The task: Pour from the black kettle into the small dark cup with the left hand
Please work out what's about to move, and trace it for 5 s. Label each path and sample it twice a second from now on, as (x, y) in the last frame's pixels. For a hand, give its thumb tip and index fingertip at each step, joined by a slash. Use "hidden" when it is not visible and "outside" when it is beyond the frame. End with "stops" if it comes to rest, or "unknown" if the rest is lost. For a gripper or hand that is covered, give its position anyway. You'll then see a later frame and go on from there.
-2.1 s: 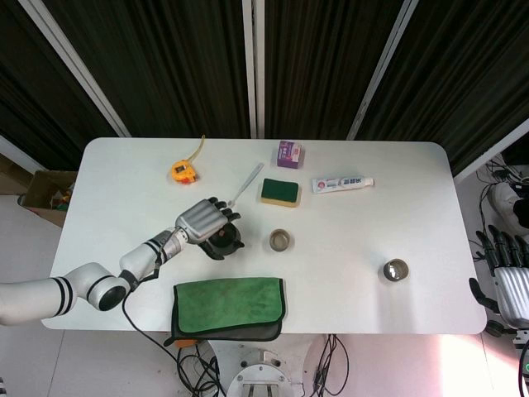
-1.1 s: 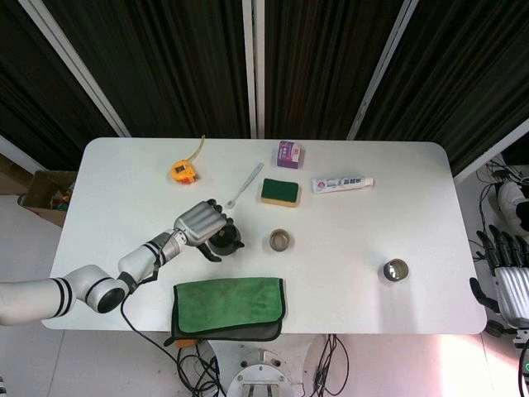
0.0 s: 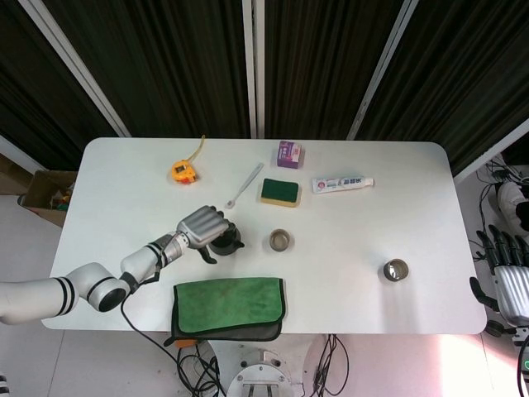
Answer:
black kettle: (224, 238) (224, 238) (224, 238) (222, 242) (218, 246) (217, 248) (217, 248) (216, 249) (212, 252) (213, 253) (217, 251)
left robot hand: (216, 262)/(234, 227) (215, 262)/(231, 230) (215, 263)/(230, 234) (214, 263)/(227, 236) (213, 263)/(226, 237) (213, 263)/(227, 239) (211, 265)/(225, 240) (208, 267)/(224, 241) (210, 267)/(223, 242) (222, 268)/(224, 241) (236, 263)/(227, 238)

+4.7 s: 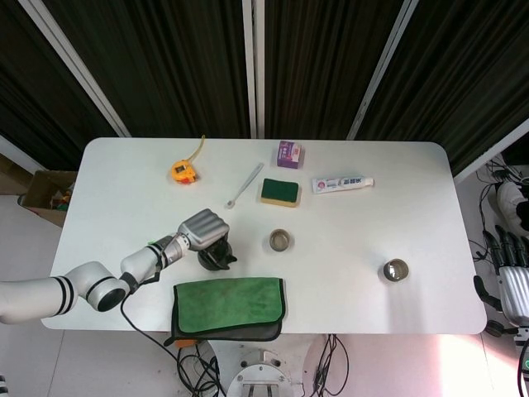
black kettle: (215, 252) (219, 250) (223, 244) (225, 240) (226, 238) (227, 237) (234, 235) (242, 232) (247, 230) (251, 228) (253, 227)
left robot hand: (227, 268)/(225, 241) (242, 260)/(228, 236) (249, 247)/(231, 229) (250, 239)/(233, 226) (246, 237)/(234, 224) (245, 235)/(234, 223) (252, 234)/(243, 222) (260, 233)/(253, 220) (265, 231)/(259, 220) (268, 231)/(263, 221) (269, 231)/(266, 222)
right robot hand: (477, 277)/(484, 232) (475, 276)/(483, 231) (476, 277)/(484, 232) (476, 278)/(484, 232) (477, 279)/(484, 232) (476, 279)/(483, 233) (476, 279)/(483, 234) (479, 279)/(487, 235) (482, 280)/(491, 235) (485, 281)/(494, 236) (487, 281)/(497, 237)

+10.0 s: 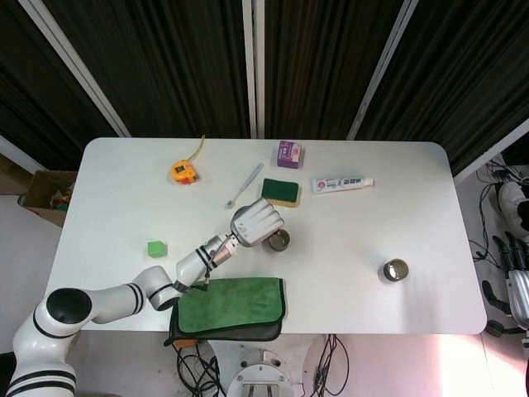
black kettle: (252, 223) (258, 225) (248, 223) (218, 221) (193, 222) (197, 226) (196, 228) (197, 232) (199, 236) stops
left robot hand: (269, 232)/(271, 225) (276, 227)/(273, 219) (265, 220)/(260, 211) (233, 215)/(227, 205) (207, 216)/(200, 205) (208, 222)/(201, 209) (207, 225)/(200, 212) (209, 230)/(202, 215) (209, 237)/(203, 218) (209, 241)/(203, 221) (210, 242)/(205, 222)
right robot hand: (484, 281)/(494, 237) (483, 281)/(491, 236) (480, 278)/(489, 233) (477, 275)/(486, 230) (475, 275)/(484, 229) (475, 275)/(483, 230) (474, 277)/(480, 231) stops

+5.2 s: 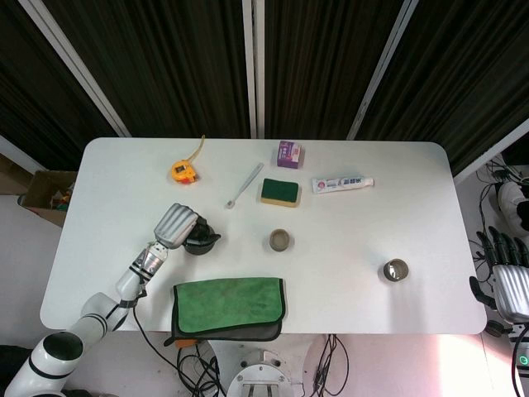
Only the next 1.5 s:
left robot hand: (211, 242)/(206, 222) (209, 241)/(207, 218) (198, 237)/(206, 203) (191, 232)/(202, 185)

